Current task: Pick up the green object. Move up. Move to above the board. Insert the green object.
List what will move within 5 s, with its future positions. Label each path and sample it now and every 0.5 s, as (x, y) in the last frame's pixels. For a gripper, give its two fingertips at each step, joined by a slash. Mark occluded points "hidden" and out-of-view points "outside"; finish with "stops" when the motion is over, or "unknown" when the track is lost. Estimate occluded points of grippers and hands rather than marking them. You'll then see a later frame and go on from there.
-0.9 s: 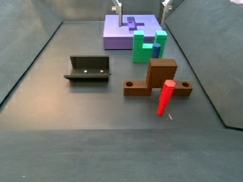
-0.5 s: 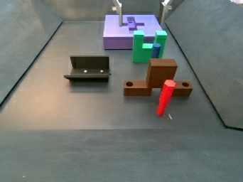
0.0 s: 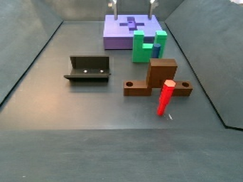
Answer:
green U-shaped block: (149, 47) (149, 47) (149, 47) (149, 47) (149, 47) (147, 48) (145, 48) (146, 43) (149, 34) hidden hidden
gripper: (116, 17)/(148, 18) (115, 24)/(141, 25) (116, 29)/(142, 29) (121, 35)/(146, 34) (121, 43)/(146, 42) (129, 43)/(140, 43) (128, 44)/(139, 44) (127, 45)/(139, 44) (129, 30)/(141, 30) outside outside

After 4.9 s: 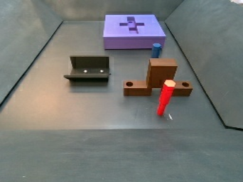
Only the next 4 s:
green U-shaped block: hidden hidden hidden (134, 3) (134, 5) (135, 9) (134, 11) (133, 15) (133, 20)
gripper: outside outside outside outside (119, 1)/(128, 1) (119, 6)/(129, 6) (120, 7)/(129, 7) (118, 11)/(127, 11) (119, 19)/(128, 19)

